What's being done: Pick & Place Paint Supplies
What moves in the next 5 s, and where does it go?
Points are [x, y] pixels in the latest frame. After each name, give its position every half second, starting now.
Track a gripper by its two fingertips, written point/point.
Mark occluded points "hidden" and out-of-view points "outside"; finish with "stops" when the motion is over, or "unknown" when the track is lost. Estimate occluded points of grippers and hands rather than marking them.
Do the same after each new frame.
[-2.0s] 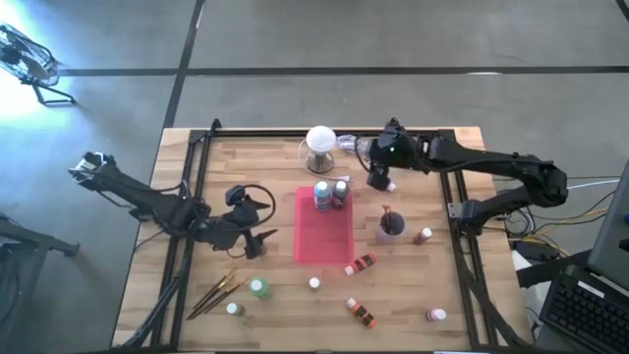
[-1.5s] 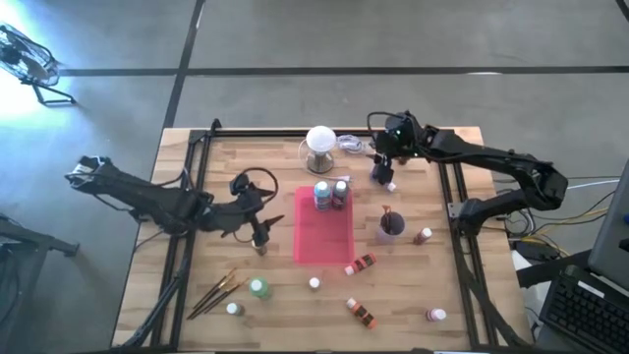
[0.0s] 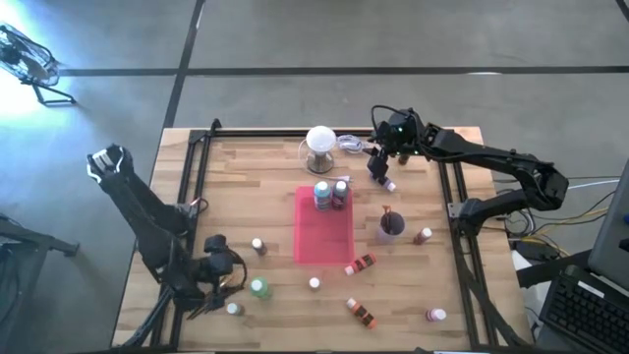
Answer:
robot's left gripper: [244, 263]/[244, 288] [249, 271]/[249, 296] [255, 274]/[254, 299] [256, 272]/[255, 298] [259, 269]/[258, 295] [262, 271]/[260, 296] [263, 274]/[261, 296] [264, 275]/[262, 296] [264, 275]/[262, 294] [264, 279]/[263, 289] [266, 276]/[265, 286]

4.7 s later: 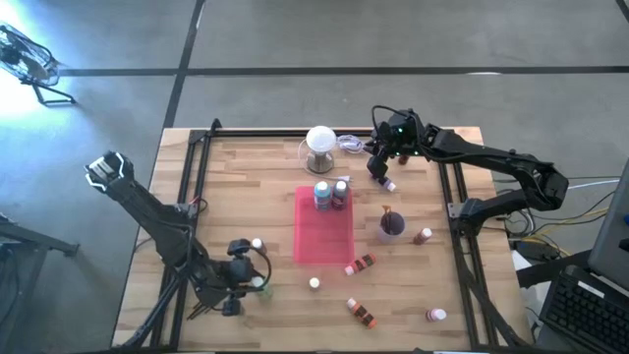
green paint bottle: [261, 287] [267, 276] [279, 244] [290, 211] [301, 196] stops
robot's left gripper: [264, 279]/[263, 288] [271, 267]/[271, 277] [280, 245]/[281, 255] [292, 199]/[294, 208] [303, 183]/[305, 191] [307, 178]/[309, 186] [311, 181]/[313, 188] [309, 178]/[312, 187] [296, 169]/[299, 179] [275, 169]/[278, 179] [269, 166]/[272, 176]
robot's right gripper: [363, 149]/[364, 146] [363, 149]/[364, 146] [362, 150]/[365, 145] [364, 149]/[367, 143] [364, 148]/[368, 141] [365, 149]/[369, 142] [365, 148]/[368, 143] [366, 147]/[367, 144] [365, 148]/[368, 143] [373, 142]/[379, 136] [379, 154]/[387, 146]

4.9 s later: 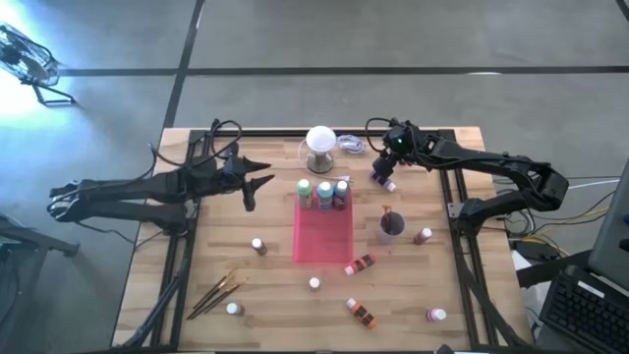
robot's left gripper: [270, 165]/[274, 175] [264, 187]/[265, 196] [240, 212]/[243, 218] [233, 240]/[236, 244] [234, 252]/[238, 256] [232, 260]/[235, 265] [227, 258]/[231, 263] [234, 260]/[241, 270] [228, 261]/[235, 270] [230, 263]/[236, 271] [234, 267]/[235, 269]
robot's right gripper: [379, 153]/[387, 146] [374, 146]/[381, 139] [372, 141]/[378, 135] [373, 142]/[378, 137] [373, 139]/[376, 136] [372, 137]/[374, 134] [368, 140]/[372, 135] stops

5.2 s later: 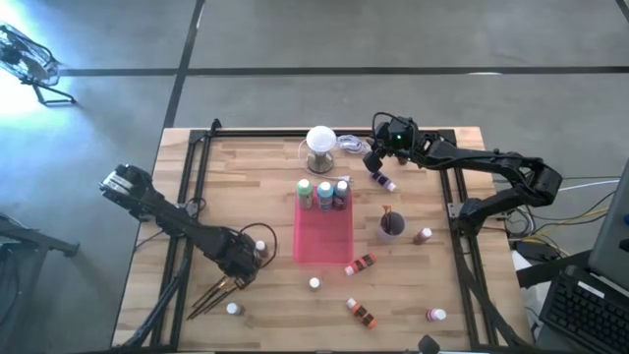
black-handled paintbrush: [214, 286] [211, 277] hidden [239, 179] [269, 185] [287, 182] [309, 187] [323, 194] [325, 198] stops
robot's left gripper: [234, 267]/[234, 268] [227, 262]/[227, 262] [234, 217]/[234, 217] [237, 167]/[237, 167] [272, 184]/[272, 184] [282, 177]/[282, 177] [313, 184]/[313, 184] [323, 187]/[323, 187] [325, 193]/[325, 194] stops
robot's right gripper: [365, 141]/[368, 137] [365, 141]/[369, 136] [363, 143]/[368, 137] [344, 157]/[345, 150] [334, 179]/[333, 174] [332, 189]/[331, 184] [331, 192]/[328, 182] [331, 196]/[328, 184] [330, 197]/[328, 187] [326, 201]/[324, 190] [320, 201]/[318, 191]

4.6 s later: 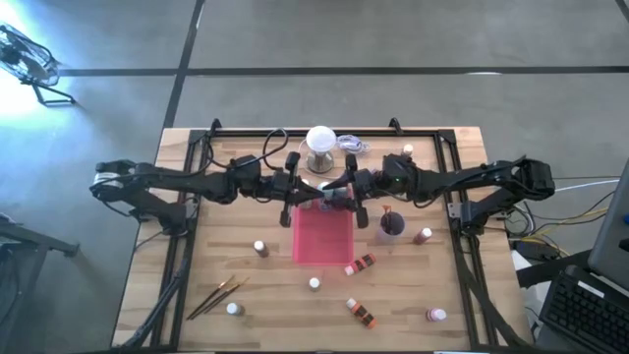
black-handled paintbrush: [324, 200] [324, 200] [324, 200] [337, 192] [358, 189] [391, 197] [395, 209] [391, 218] stops
robot's right gripper: [324, 201]/[323, 189] [319, 200]/[317, 192] [319, 196]/[319, 196] [325, 192]/[325, 192] [355, 177]/[355, 177] [393, 184]/[393, 184] [394, 196]/[394, 196] [389, 208]/[389, 208] [388, 215]/[388, 215] stops

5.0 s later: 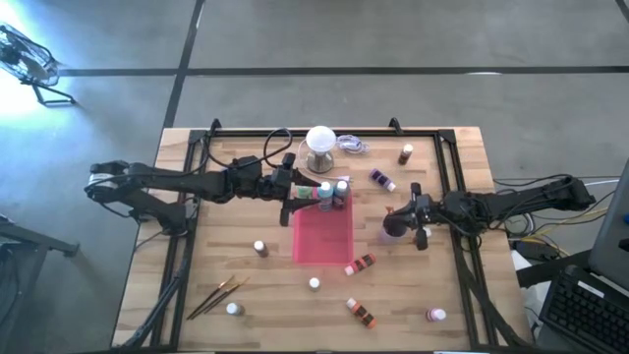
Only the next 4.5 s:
robot's right gripper: [387, 217]/[387, 217] [388, 216]/[387, 207] [396, 203]/[395, 189] [413, 153]/[419, 145] [420, 156]/[424, 153] [414, 152]/[420, 147] [406, 138]/[415, 132] [402, 145]/[412, 138] [402, 151]/[411, 144] [400, 155]/[408, 149]

